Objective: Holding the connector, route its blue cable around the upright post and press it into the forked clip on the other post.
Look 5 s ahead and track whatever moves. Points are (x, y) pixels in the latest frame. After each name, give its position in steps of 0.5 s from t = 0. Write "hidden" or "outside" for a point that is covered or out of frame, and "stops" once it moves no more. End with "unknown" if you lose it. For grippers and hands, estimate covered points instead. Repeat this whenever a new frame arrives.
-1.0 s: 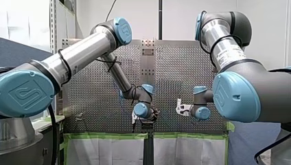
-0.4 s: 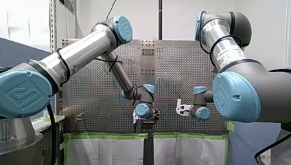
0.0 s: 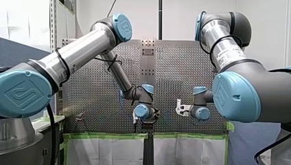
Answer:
robot's left gripper: (156, 115) (156, 115) (156, 115) (153, 111) (151, 105) (149, 100) (146, 97) (140, 94) (132, 91) (129, 85) (126, 83)

